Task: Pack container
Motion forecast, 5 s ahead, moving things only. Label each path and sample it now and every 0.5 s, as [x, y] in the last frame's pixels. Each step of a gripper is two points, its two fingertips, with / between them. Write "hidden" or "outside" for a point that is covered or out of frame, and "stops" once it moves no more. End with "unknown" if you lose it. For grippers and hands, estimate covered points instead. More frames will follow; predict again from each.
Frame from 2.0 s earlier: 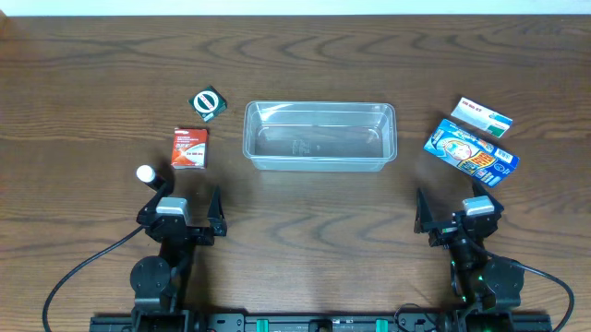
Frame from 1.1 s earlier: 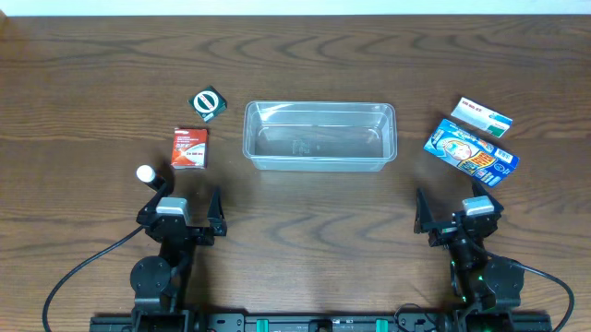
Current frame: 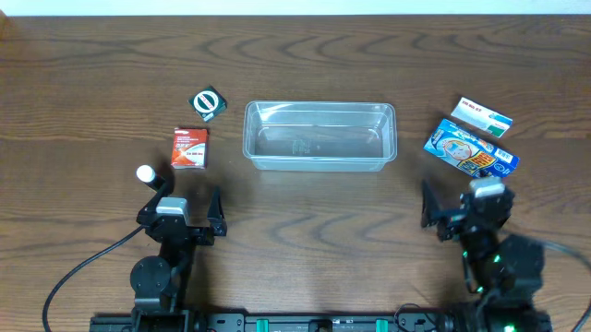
large blue printed box: [471, 153] [471, 153] [471, 153] [471, 153] [471, 153] [471, 153] [470, 154] [468, 158] [465, 163] [466, 145] [425, 99]
robot's right gripper: [425, 178]/[479, 169] [435, 121]/[491, 110] [458, 111]/[512, 115] [491, 117]/[526, 155] [484, 120]/[501, 159] [472, 121]/[486, 161] [467, 134]/[477, 157] [463, 144]/[479, 158] [471, 156]/[471, 156] [471, 141]/[472, 141] [425, 94]/[427, 94]

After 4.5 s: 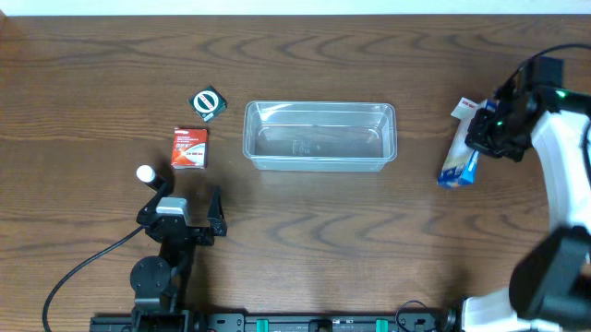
large blue printed box: [466, 145] [425, 99] [376, 94] [366, 101] [352, 98] [352, 99] [348, 111] [345, 123] [342, 135] stops
robot's right gripper: [471, 141]/[472, 141] [425, 94]/[427, 94] [368, 97]/[368, 97] [364, 102]/[364, 102] [353, 98]/[353, 98] [353, 98]/[353, 98] [363, 113]/[363, 113] [349, 122]/[349, 122] [342, 114]/[344, 125] [334, 111]/[337, 120] [296, 116]/[335, 114]

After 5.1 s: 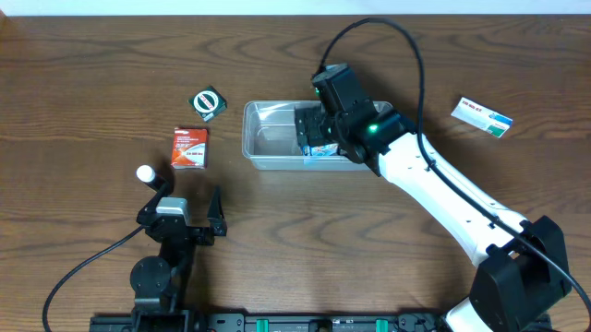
large blue printed box: [343, 139] [339, 138] [337, 135] [335, 131] [334, 128] [334, 127] [334, 127] [334, 132] [334, 140] stops
robot's right gripper: [299, 124]/[333, 116] [316, 139]/[333, 129] [314, 147]/[325, 140] [310, 132]/[319, 126] [314, 127]/[327, 120] [315, 113]/[329, 106] [323, 108]/[335, 102] [322, 113]/[333, 107] [323, 120]/[333, 115] [297, 136]/[302, 133] [288, 139]/[291, 137]

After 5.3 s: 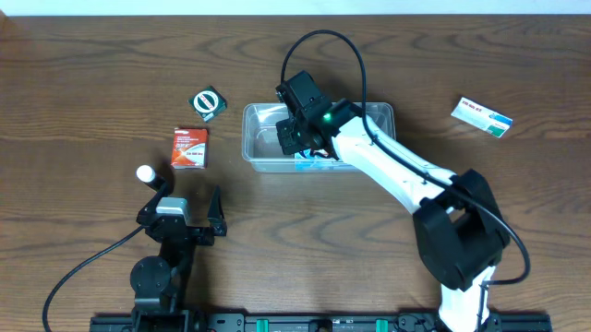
large blue printed box: [334, 144] [334, 145] [333, 145] [333, 145] [333, 145] [333, 145] [333, 146] [342, 146] [353, 148] stops
clear plastic container: [318, 137] [318, 138] [318, 138] [318, 138] [318, 138] [318, 138] [319, 140] [321, 143] [329, 147] stops
robot's right gripper: [291, 135]/[291, 135] [288, 130]/[288, 130] [290, 124]/[290, 124] [285, 143]/[285, 143] [282, 143]/[282, 143] [284, 147]/[284, 147] [286, 146]/[286, 146] [280, 148]/[300, 146] [270, 156]/[310, 152] [275, 132]/[317, 127] [303, 107]/[349, 100]

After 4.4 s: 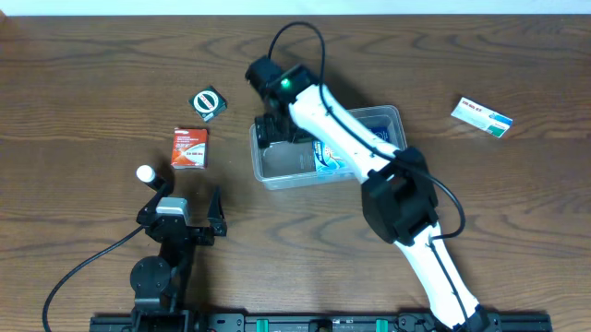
small white box with green and blue marks: [481, 117] [481, 117] [481, 117] [481, 117] [481, 117] [481, 121] [474, 125] [468, 128] [457, 112] [409, 71] [363, 103]
robot's right gripper: [271, 139]/[312, 134] [295, 119]/[340, 112] [407, 69]/[454, 74] [468, 104]/[513, 118] [462, 98]/[505, 103] [454, 118]/[492, 119] [462, 120]/[483, 122] [466, 119]/[472, 120] [464, 102]/[469, 103] [382, 77]/[387, 74] [359, 102]/[366, 93]

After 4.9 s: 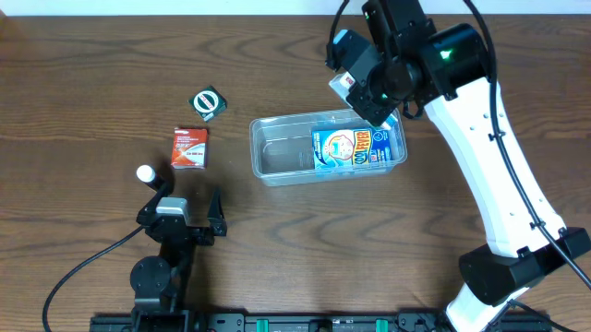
small white box with green and blue marks: [363, 101] [364, 115] [366, 128] [367, 129] [368, 129] stops
robot's right gripper: [358, 101]/[363, 95] [360, 120]/[365, 109] [360, 115]/[362, 111] [371, 111]/[381, 104] [374, 118]/[380, 114] [379, 118]/[386, 114] [368, 127]/[374, 124] [369, 124]/[387, 116] [374, 114]/[393, 105] stops

